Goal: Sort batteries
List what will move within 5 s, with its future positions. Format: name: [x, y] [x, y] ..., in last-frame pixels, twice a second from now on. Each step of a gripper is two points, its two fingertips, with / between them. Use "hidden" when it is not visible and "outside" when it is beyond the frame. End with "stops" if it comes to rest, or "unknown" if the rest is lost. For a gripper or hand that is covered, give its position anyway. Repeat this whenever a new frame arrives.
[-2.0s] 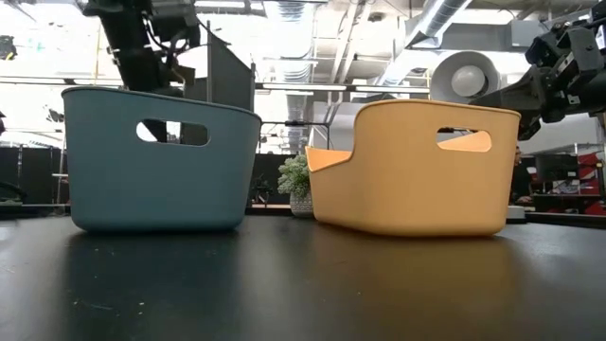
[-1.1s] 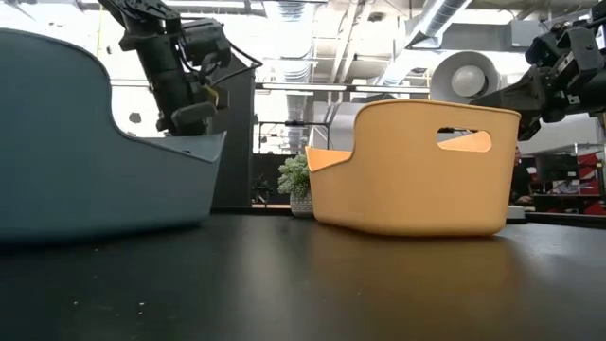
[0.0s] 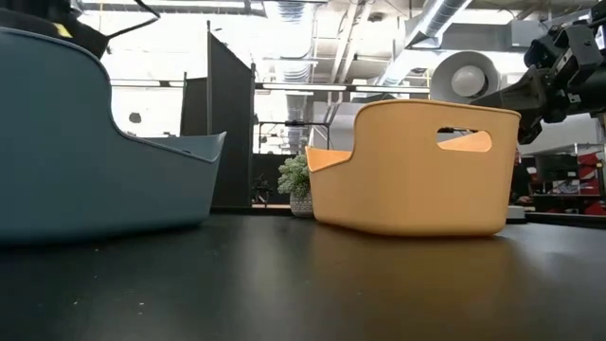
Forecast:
blue-grey plastic bin: [80, 145] [91, 142] [102, 142] [113, 141] [130, 143] [147, 145] [155, 146] [158, 146] [160, 146] [172, 146] [174, 146]
orange plastic bin: [414, 169] [414, 169] [414, 169] [414, 169] [409, 168] [404, 167] [401, 167] [403, 166] [412, 161] [424, 156] [431, 153]
left gripper: [62, 127]/[83, 125] [49, 128]/[64, 126] [66, 130]/[80, 128] [83, 132]/[95, 130] [101, 136]/[112, 134] [118, 140]/[129, 138] [126, 142]/[137, 140] [129, 142]/[140, 140] [130, 142]/[141, 140] [136, 143]/[148, 141] [138, 143]/[150, 141]
right gripper: [468, 103]/[473, 109] [473, 109]/[479, 116] [477, 135]/[486, 142] [481, 162]/[492, 168] [457, 127]/[468, 133] [434, 92]/[443, 97] [391, 89]/[401, 94] [372, 128]/[386, 131] [370, 117]/[380, 120] [381, 109]/[390, 112] [374, 98]/[383, 102]

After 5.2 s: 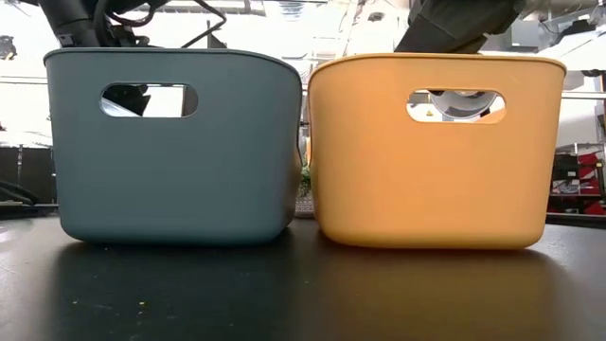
left gripper: [139, 143]/[151, 141] [141, 140]/[157, 138] [132, 117]/[148, 114] [123, 93]/[138, 89] [116, 76]/[131, 72] [119, 88]/[133, 84] [122, 100]/[135, 96] [123, 106]/[135, 101] stops
right gripper: [371, 94]/[381, 98] [358, 79]/[374, 84] [394, 53]/[408, 59] [430, 27]/[442, 33] [458, 10]/[469, 17] [455, 30]/[465, 38] [452, 51]/[462, 60] [458, 72]/[468, 81] [468, 83]/[476, 90] [470, 95]/[477, 100] [470, 95]/[477, 100]

